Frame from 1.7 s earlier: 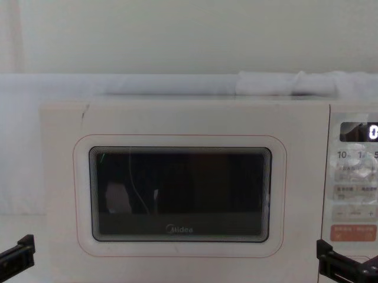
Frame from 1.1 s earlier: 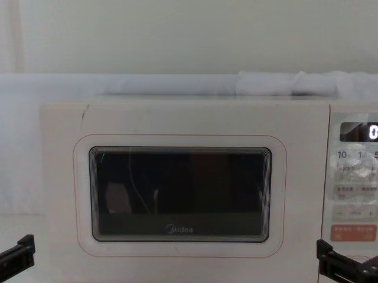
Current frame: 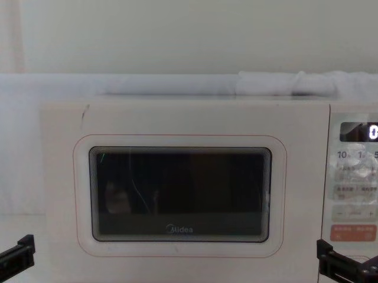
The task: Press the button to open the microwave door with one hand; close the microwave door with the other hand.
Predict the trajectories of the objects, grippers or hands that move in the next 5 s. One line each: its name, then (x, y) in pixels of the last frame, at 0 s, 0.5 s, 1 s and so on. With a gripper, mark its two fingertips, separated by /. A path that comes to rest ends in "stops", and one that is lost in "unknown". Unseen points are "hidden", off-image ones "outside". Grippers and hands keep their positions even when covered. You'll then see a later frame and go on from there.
right gripper: (321, 247)/(377, 237) (333, 244)/(370, 237) (343, 243)/(365, 238) (351, 242)/(361, 240) (357, 245)/(363, 244) (363, 250)/(368, 249) (368, 255)/(374, 254) (365, 262)/(371, 261) (361, 267)/(367, 266) (360, 266)/(366, 264) (353, 265)/(358, 264)

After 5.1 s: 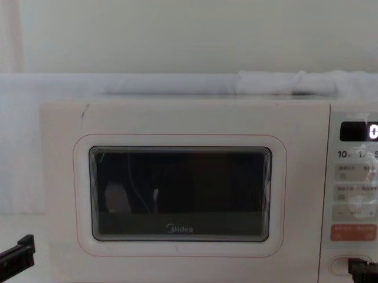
white microwave door: (183, 194) (183, 194) (183, 194) (183, 194) (182, 194) (185, 197) (168, 209) (54, 220) (27, 215) (27, 211) (27, 211)
right gripper: (351, 265)/(357, 264) (352, 265)/(358, 264) (354, 264)/(359, 263) (353, 264)/(358, 263) (348, 263)/(353, 262) (343, 261)/(349, 260) (344, 261)/(350, 260) (354, 262)/(360, 261) (365, 257)/(371, 256) outside outside

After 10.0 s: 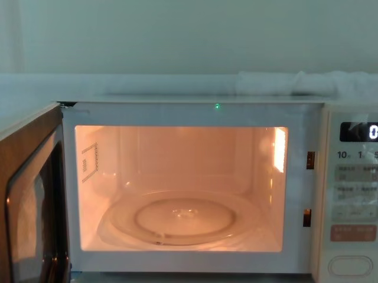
white microwave door: (27, 211) (27, 211) (27, 211) (27, 211) (139, 217) (162, 212) (186, 207) (191, 205) (190, 201) (189, 198) (187, 195)
left gripper: outside outside outside outside (72, 146)/(68, 141) (146, 136)/(142, 131) (220, 126)/(216, 121) (268, 128)/(265, 123) (282, 129)/(278, 124) (291, 129)/(287, 125) (294, 128)/(290, 124)

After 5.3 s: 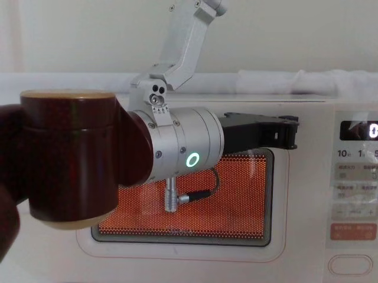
left gripper: (296, 126)/(292, 121) (297, 129)/(293, 125) (297, 132)/(294, 128) (242, 144)/(238, 139) (187, 154)/(182, 148) outside outside outside outside outside (4, 234)/(1, 230)

